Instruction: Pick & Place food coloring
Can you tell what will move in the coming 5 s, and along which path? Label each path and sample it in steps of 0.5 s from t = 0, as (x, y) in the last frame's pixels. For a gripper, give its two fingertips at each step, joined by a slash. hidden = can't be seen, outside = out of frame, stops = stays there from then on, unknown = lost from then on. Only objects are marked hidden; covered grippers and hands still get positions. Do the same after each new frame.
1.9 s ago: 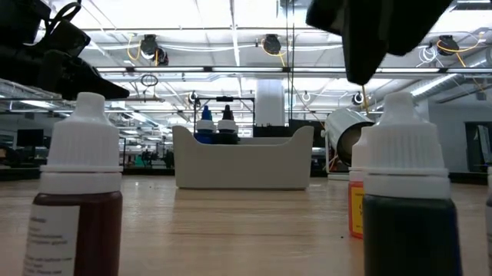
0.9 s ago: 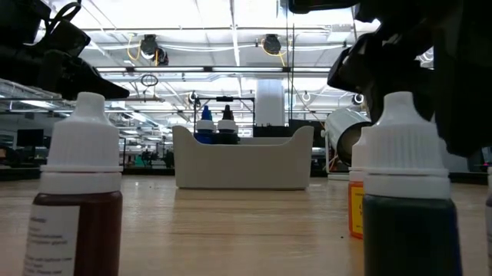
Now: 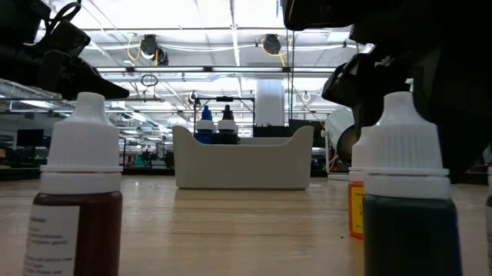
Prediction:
green food coloring bottle: hidden hidden hidden hidden hidden hidden (345, 60) (300, 73) (269, 93) (262, 123) (266, 138)
robot's right gripper: (434, 189)/(384, 193) (434, 189)/(384, 193) (434, 189)/(385, 192) (435, 195)/(417, 195) (465, 155)/(446, 157) (403, 71)/(395, 75) (345, 49)/(341, 53) (285, 68)/(285, 69) (262, 92)/(263, 92) (260, 124)/(260, 125) (263, 145)/(264, 145)

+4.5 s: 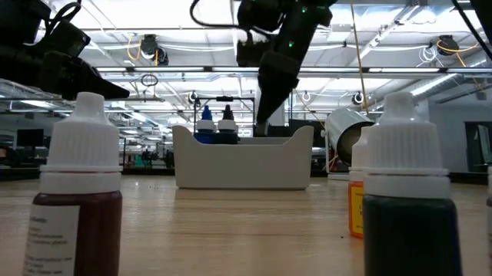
green food coloring bottle: (262, 123) (266, 138) hidden hidden hidden hidden hidden hidden hidden hidden hidden
robot's right gripper: (260, 124)/(260, 125) (263, 145)/(264, 145) (270, 163)/(270, 162) (268, 163)/(269, 163) (266, 162)/(267, 161) (292, 81)/(292, 83) outside (398, 60)/(398, 60) (363, 82)/(363, 82) (378, 62)/(378, 62) (387, 61)/(387, 61)

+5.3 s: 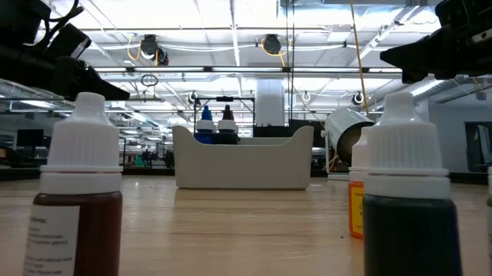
robot's left gripper: (132, 97)/(132, 97) (132, 97)/(132, 97) (131, 100)/(131, 100) (156, 54)/(154, 53) (148, 68)/(139, 66) outside (203, 30)/outside (189, 99)/outside (164, 157)/outside (165, 161)/outside (170, 156)/outside
robot's right gripper: (388, 55)/(388, 55) (391, 54)/(391, 54) (391, 41)/(391, 41) (392, 21)/(392, 21) (391, 29)/(391, 29) (391, 36)/(391, 36) (391, 39)/(391, 39) (391, 42)/(391, 42) (391, 46)/(391, 46) (391, 46)/(391, 46) (391, 51)/(391, 51)

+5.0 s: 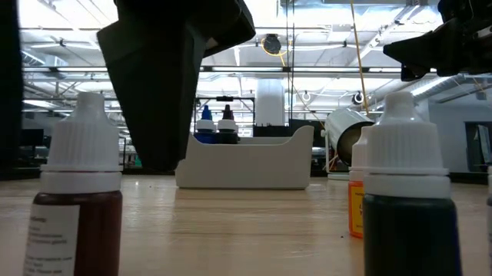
dark red food coloring bottle: (79, 195) (79, 195) (77, 195) (74, 195) (114, 164) (256, 71) (279, 99) (288, 115) (285, 125) hidden hidden
robot's left gripper: (170, 156)/outside (163, 155)/outside (158, 192)/outside (120, 194)/outside (133, 170)/(91, 171) (283, 64)/(279, 61) (290, 97)/(288, 98) (294, 128)/(291, 129) (297, 138)/(294, 139) (295, 142)/(293, 144) (296, 152)/(293, 154)

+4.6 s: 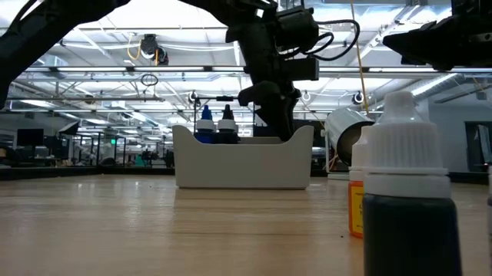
robot's left gripper: (295, 142)/(292, 144) (296, 152)/(294, 154) (298, 151)/(294, 154) (300, 147)/(297, 151) (259, 11)/(255, 9) outside (148, 62)/(148, 62) (147, 68)/(146, 68) stops
robot's right gripper: (391, 42)/(391, 42) (391, 42)/(391, 42) (391, 42)/(391, 42) (391, 42)/(391, 42) (391, 41)/(391, 41) (391, 41)/(391, 41) (388, 61)/(388, 61) (373, 61)/(373, 61) (343, 28)/(343, 28) (309, 16)/(280, 31) (386, 67)/(303, 87)

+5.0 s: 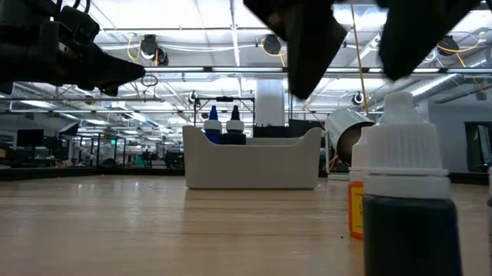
orange bottle with yellow label: (370, 180) (370, 180) (370, 180) (377, 180) (344, 83) (321, 76) (304, 98) (287, 120) (278, 123) (271, 126) hidden
robot's right gripper: (386, 67)/(303, 87) (406, 148)/(319, 150) (401, 179)/(336, 176) (382, 175)/(355, 174) (340, 78)/(325, 84) (275, 17)/(272, 21) (270, 70)/(269, 72) (280, 117)/(279, 117) (271, 120)/(270, 120) (264, 122)/(263, 123) (266, 144)/(265, 144)

